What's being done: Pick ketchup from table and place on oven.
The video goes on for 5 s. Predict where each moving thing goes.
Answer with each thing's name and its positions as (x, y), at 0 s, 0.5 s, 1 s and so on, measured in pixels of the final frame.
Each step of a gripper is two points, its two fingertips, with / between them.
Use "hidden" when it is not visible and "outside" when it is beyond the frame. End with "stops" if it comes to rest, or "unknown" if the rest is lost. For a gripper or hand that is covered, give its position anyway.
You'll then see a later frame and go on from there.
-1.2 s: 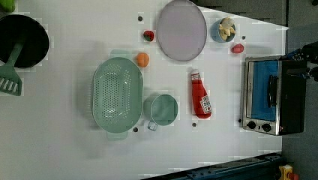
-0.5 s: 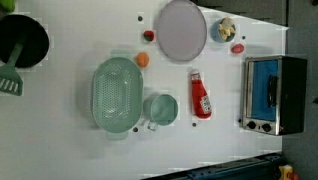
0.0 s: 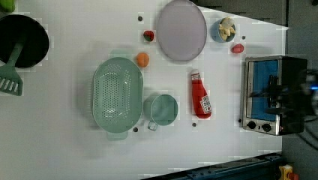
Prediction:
red ketchup bottle: (201, 96) (201, 96) (201, 97) (201, 96) (204, 91) (235, 91) (266, 90) (287, 90) (305, 90) (316, 91) (312, 89)
black robot gripper: (250, 94)/(266, 111) (226, 98)/(241, 105) (203, 102)/(218, 100) (191, 107)/(207, 105) (192, 105)/(207, 103) (221, 106)/(239, 104) (249, 106)/(271, 105) (272, 101)/(291, 102) (294, 95)/(307, 97) (308, 91)/(316, 95) (303, 90)/(314, 96)

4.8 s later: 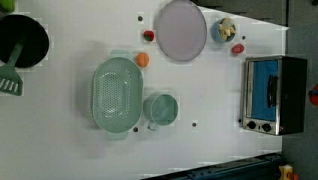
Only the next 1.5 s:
red ketchup bottle: (316, 92) (305, 85) (299, 83) (299, 83)
black robot gripper: (309, 92)/(316, 97) (294, 87)/(308, 94) (290, 84)/(304, 94) (316, 81)/(316, 97)

